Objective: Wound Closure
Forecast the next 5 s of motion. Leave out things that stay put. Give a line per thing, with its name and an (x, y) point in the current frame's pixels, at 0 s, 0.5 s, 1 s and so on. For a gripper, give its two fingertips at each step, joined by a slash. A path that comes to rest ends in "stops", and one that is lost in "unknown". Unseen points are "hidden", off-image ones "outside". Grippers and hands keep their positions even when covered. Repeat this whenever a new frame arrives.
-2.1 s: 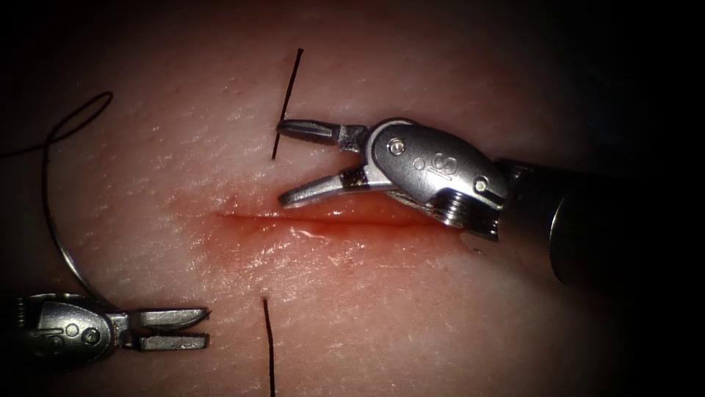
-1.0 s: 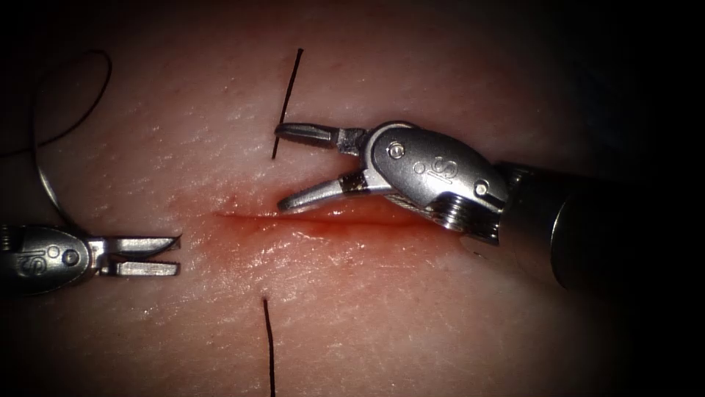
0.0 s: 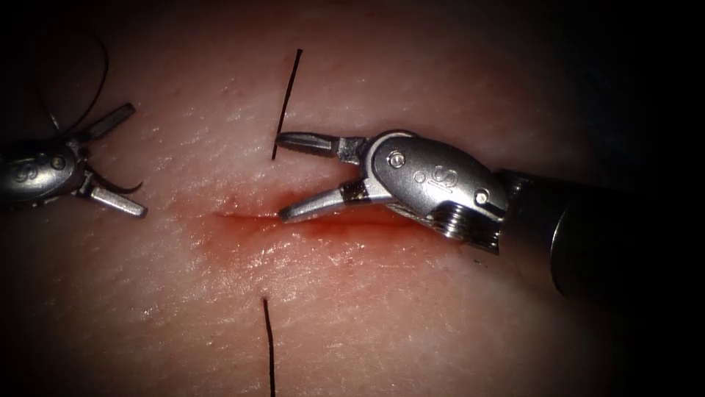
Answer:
curved suture needle: (75, 157) (69, 141) (64, 125) (63, 146) (46, 187) hidden hidden (90, 119) (87, 142) (82, 171) (74, 196)
left gripper: (132, 107)/(144, 213) (105, 82)/(133, 223) (77, 62)/(118, 217) (60, 88)/(98, 249) (15, 160)/(35, 316) outside outside (118, 81)/(153, 218) (102, 109)/(132, 244) (82, 144)/(106, 276) outside
right gripper: (277, 139)/(280, 215) (275, 139)/(278, 215) (271, 139)/(274, 215) (267, 141)/(271, 217) (264, 142)/(270, 218) (260, 144)/(265, 220) (259, 146)/(264, 222) (258, 147)/(263, 224) (257, 150)/(263, 226) (257, 152)/(262, 228) (253, 153)/(258, 230)

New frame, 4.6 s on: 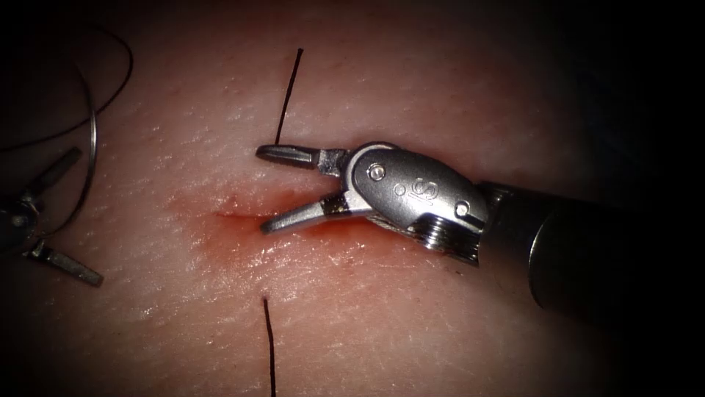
curved suture needle: (81, 176) (72, 201) (63, 226) (66, 202) (79, 120) (84, 95) (88, 122) (68, 178) (29, 198) (19, 175) (25, 151)
black suture thread: (171, 163) (173, 171) (175, 179) (175, 177) (172, 163) (170, 161) (169, 163) (167, 172) stops
left gripper: (78, 151)/(100, 282) outside outside outside (74, 109)/(66, 226) (80, 65)/(107, 179) (116, 95)/(132, 219) (86, 170)/(113, 292) (35, 194)/(69, 319) (46, 162)/(76, 306) (116, 95)/(138, 258)
right gripper: (257, 152)/(262, 228) (252, 153)/(258, 230) (248, 155)/(253, 232) (246, 157)/(251, 234) (247, 160)/(253, 237) (236, 155)/(242, 231) (214, 141)/(219, 216) (200, 133)/(204, 208) (203, 140)/(208, 215) (208, 145)/(213, 220) (220, 149)/(225, 224)

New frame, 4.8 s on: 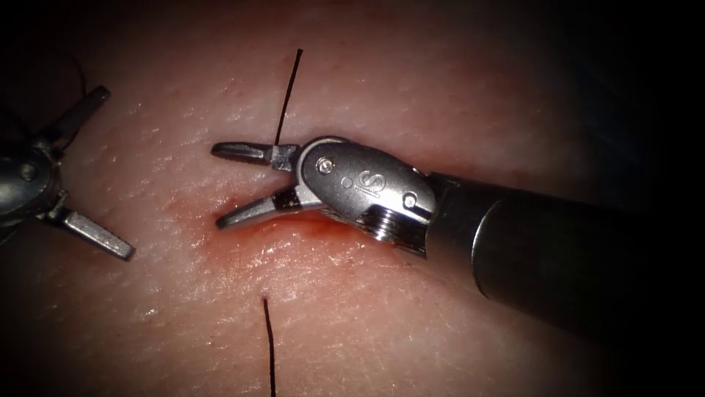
curved suture needle: (24, 149) (25, 155) (26, 162) (26, 171) stops
left gripper: (106, 90)/(131, 255) (131, 102)/(148, 262) (156, 114)/(165, 270) (178, 161)/(175, 312) (217, 215)/(206, 359) (251, 258)/(233, 387) (289, 294)/(268, 395) (308, 324)/(296, 374) (311, 328)/(306, 345) (306, 297)/(302, 315) (304, 291)/(301, 309)
right gripper: (211, 149)/(217, 224) (232, 148)/(237, 224) (252, 148)/(258, 225) (275, 150)/(281, 227) (294, 148)/(297, 225) (302, 147)/(306, 224) (304, 150)/(307, 226) (305, 150)/(307, 227) (303, 158)/(306, 235) (286, 202)/(293, 283) (278, 234)/(291, 316)

